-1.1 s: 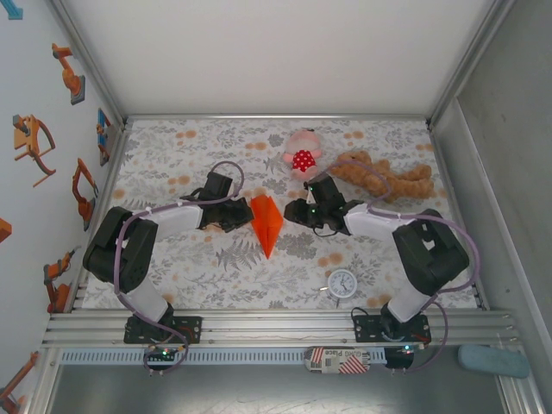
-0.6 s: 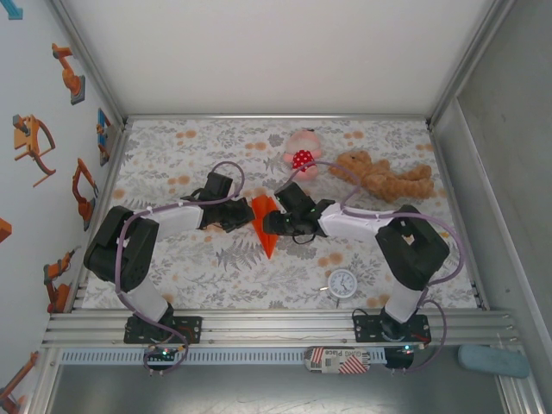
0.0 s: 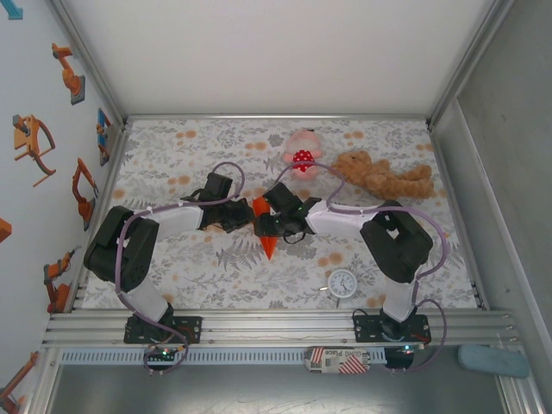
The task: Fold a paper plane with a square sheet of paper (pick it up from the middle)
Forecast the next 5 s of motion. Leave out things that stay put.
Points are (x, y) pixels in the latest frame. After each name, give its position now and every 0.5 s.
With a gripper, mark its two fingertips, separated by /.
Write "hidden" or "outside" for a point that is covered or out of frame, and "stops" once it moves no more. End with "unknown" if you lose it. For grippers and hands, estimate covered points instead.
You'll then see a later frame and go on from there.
orange paper plane: (268, 225) (269, 225) (274, 221) (280, 212) (280, 207) (277, 205) (274, 201) (273, 198) (275, 198) (279, 197) (280, 197)
robot's left gripper: (254, 219)/(255, 219) (254, 219)/(256, 218) (242, 216)/(247, 213) (218, 216)/(231, 210) (213, 222)/(233, 211) (210, 222)/(233, 210) (210, 223)/(234, 211) (210, 223)/(234, 211) (209, 224)/(234, 212) (201, 216)/(226, 204) (160, 192)/(190, 180)
robot's right gripper: (258, 230)/(270, 230) (265, 232)/(272, 232) (272, 229)/(273, 229) (277, 213)/(277, 213) (279, 213)/(281, 213) (277, 212)/(284, 212) (274, 208)/(284, 207) (274, 204)/(282, 203) (276, 205)/(284, 204) (278, 188)/(291, 188) (357, 171)/(391, 179)

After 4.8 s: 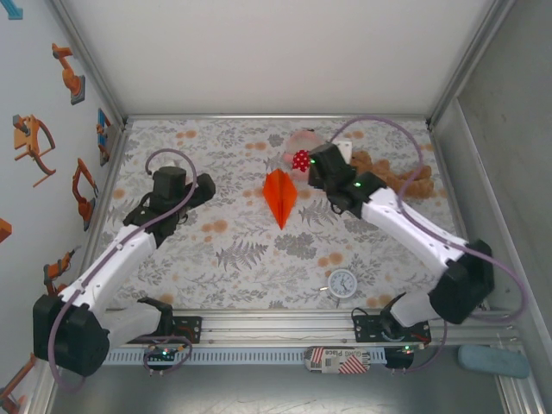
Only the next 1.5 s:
robot's left gripper: (178, 193)/(206, 182) (141, 206)/(172, 195) (141, 206)/(171, 200) (148, 201)/(177, 198)
robot's right gripper: (319, 168)/(342, 171) (394, 194)/(428, 205) (393, 206)/(425, 216) (379, 199)/(409, 205)

